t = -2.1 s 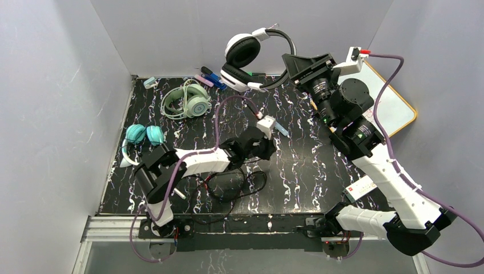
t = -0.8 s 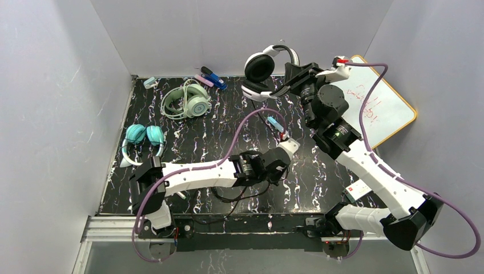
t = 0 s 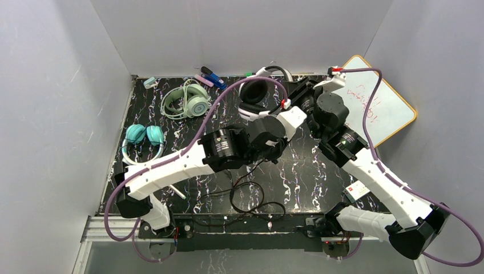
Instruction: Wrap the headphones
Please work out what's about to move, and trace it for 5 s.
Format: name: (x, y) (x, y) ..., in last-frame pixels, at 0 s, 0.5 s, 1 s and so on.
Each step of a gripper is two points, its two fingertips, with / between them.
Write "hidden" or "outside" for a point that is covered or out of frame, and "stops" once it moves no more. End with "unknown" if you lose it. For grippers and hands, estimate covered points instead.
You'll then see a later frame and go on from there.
white and black headphones: (263, 92) (261, 109) (262, 122) (261, 120) (257, 121) (257, 121) (257, 127) (256, 138) (256, 134) (253, 119) (252, 118)
robot's left gripper: (283, 144)/(285, 146) (269, 132)/(270, 133) (242, 115)/(243, 115) (258, 134)/(259, 134) (271, 135)/(271, 135) (254, 116)/(255, 117) (238, 114)/(241, 116) (221, 114)/(226, 117) (196, 131)/(215, 138) (207, 159)/(228, 165) (221, 155)/(233, 158)
robot's right gripper: (283, 82)/(291, 84) (283, 96)/(290, 100) (283, 106)/(290, 110) (281, 105)/(288, 109) (274, 102)/(280, 107) (279, 105)/(284, 110) (278, 112)/(284, 117) (275, 122)/(281, 126) (276, 114)/(283, 118) (271, 94)/(278, 98) (270, 93)/(277, 98)

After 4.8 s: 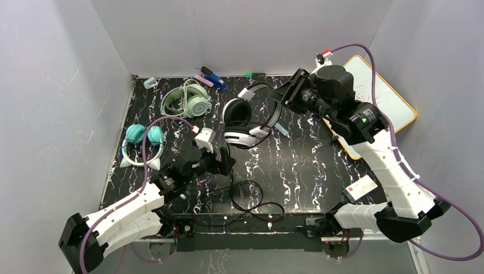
white and black headphones: (250, 117) (254, 121) (251, 137) (247, 155) (247, 148) (245, 141) (242, 142) (241, 146) (244, 146) stops
dark headphone cable: (239, 191) (239, 190) (234, 183) (229, 174) (229, 170) (229, 168) (225, 172) (228, 165) (229, 164) (225, 165) (222, 167)
robot's left gripper: (217, 154)/(235, 159) (227, 154)/(230, 155) (216, 133)/(217, 133) (218, 124)/(218, 124) (222, 116)/(223, 116) (219, 107)/(220, 107) (246, 114)/(246, 114) (245, 100)/(246, 100) (225, 106)/(226, 107) (198, 104)/(199, 104) (194, 106)/(195, 106)
robot's right gripper: (270, 94)/(276, 98) (275, 96)/(281, 101) (276, 117)/(283, 122) (269, 129)/(274, 133) (267, 124)/(272, 128) (265, 120)/(271, 125) (260, 122)/(266, 127) (258, 127)/(264, 132) (261, 128)/(267, 133) stops

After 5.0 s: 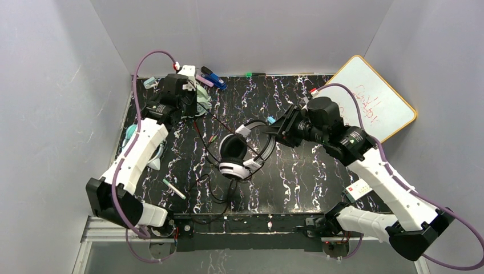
white and black headphones: (245, 149) (244, 146) (231, 155) (232, 154) (233, 152) (244, 158) (245, 166) (249, 167) (255, 167) (260, 153) (262, 155)
dark headphone cable: (222, 167) (220, 171) (222, 171) (221, 173) (221, 176) (218, 176) (221, 176) (224, 176) (229, 175) stops
robot's left gripper: (194, 106)/(195, 106) (205, 117)/(206, 117) (222, 110)/(222, 110) (228, 112)/(229, 112) (228, 117)/(228, 117) (210, 117)/(210, 117) (203, 124)/(203, 124) (209, 122)/(210, 122) (237, 123)/(238, 123) (251, 129)/(251, 129) (257, 134)/(257, 134)
robot's right gripper: (264, 130)/(269, 136) (263, 133)/(268, 138) (252, 138)/(255, 143) (249, 129)/(250, 133) (251, 128)/(251, 128) (248, 140)/(248, 140) (247, 147)/(247, 147) (257, 148)/(257, 148) (275, 152)/(279, 154) (288, 153)/(303, 158) (280, 135)/(300, 140)

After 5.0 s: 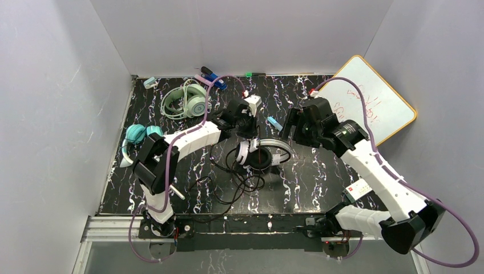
white and black headphones: (262, 155) (262, 156) (264, 168) (268, 178) (277, 188) (278, 188) (278, 188) (274, 185) (265, 181) stops
dark headphone cable: (229, 179) (231, 182) (233, 191) (235, 193) (236, 194) (240, 186) (240, 185) (238, 181) (235, 175) stops
robot's left gripper: (257, 134)/(257, 135) (256, 140)/(257, 140) (267, 159)/(267, 159) (272, 168)/(272, 168) (269, 167)/(270, 167) (281, 144)/(281, 145) (276, 142)/(277, 143) (270, 137)/(271, 137) (248, 127)/(248, 128) stops
robot's right gripper: (280, 135)/(300, 140) (282, 134)/(299, 150) (283, 140)/(298, 156) (291, 163)/(305, 171) (295, 171)/(309, 178) (304, 187)/(316, 194) (303, 187)/(312, 192) (302, 186)/(308, 189) (284, 163)/(292, 165) (289, 168)/(298, 171) (291, 185)/(298, 189)

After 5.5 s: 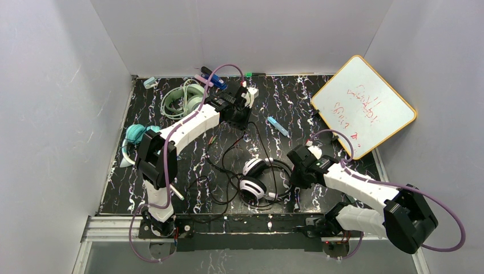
white and black headphones: (265, 180) (265, 179) (265, 177) (260, 170) (253, 164) (249, 162) (247, 161) (249, 158) (248, 159) (246, 148) (244, 136)
dark headphone cable: (235, 173) (235, 173) (234, 173) (235, 174) (236, 178) (235, 178) (234, 179) (235, 163) (230, 165) (229, 170) (230, 175)
robot's left gripper: (246, 130)/(247, 130) (246, 130)/(247, 130) (246, 130)/(247, 130) (256, 119)/(256, 120) (267, 128)/(268, 129) (271, 122)/(272, 122) (278, 125)/(279, 125) (243, 96)/(244, 96) (231, 102)/(232, 102) (232, 118)/(233, 118) (233, 121)/(234, 121)
robot's right gripper: (291, 182)/(296, 184) (292, 181)/(294, 181) (292, 178)/(292, 178) (290, 169)/(290, 169) (280, 160)/(280, 160) (278, 163)/(278, 163) (277, 161)/(277, 161) (279, 159)/(279, 159) (278, 159)/(278, 159) (280, 148)/(280, 148) (281, 135)/(281, 135)

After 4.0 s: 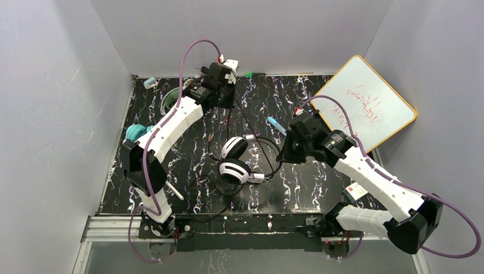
white and black headphones: (248, 159) (246, 147) (244, 135) (239, 124) (237, 120) (236, 117) (245, 106) (251, 99) (260, 93) (262, 93) (265, 121)
dark headphone cable: (229, 165) (229, 170) (230, 175) (230, 175) (230, 174) (231, 172) (233, 170) (236, 169) (243, 168) (245, 169) (234, 178)
robot's left gripper: (231, 103)/(232, 103) (232, 119)/(233, 119) (233, 122)/(234, 122) (218, 129)/(232, 130) (215, 142)/(231, 145) (238, 146)/(240, 146) (227, 148)/(227, 148) (228, 152)/(228, 152) (248, 161)/(248, 161) (257, 160)/(258, 160) (238, 140)/(239, 141)
robot's right gripper: (278, 159)/(278, 159) (280, 146)/(280, 146) (281, 134)/(281, 134) (274, 119)/(274, 119) (272, 115)/(272, 115) (272, 113)/(272, 113) (285, 103)/(285, 103) (289, 100)/(289, 100) (298, 91)/(298, 91) (300, 93)/(300, 93) (296, 119)/(296, 119)

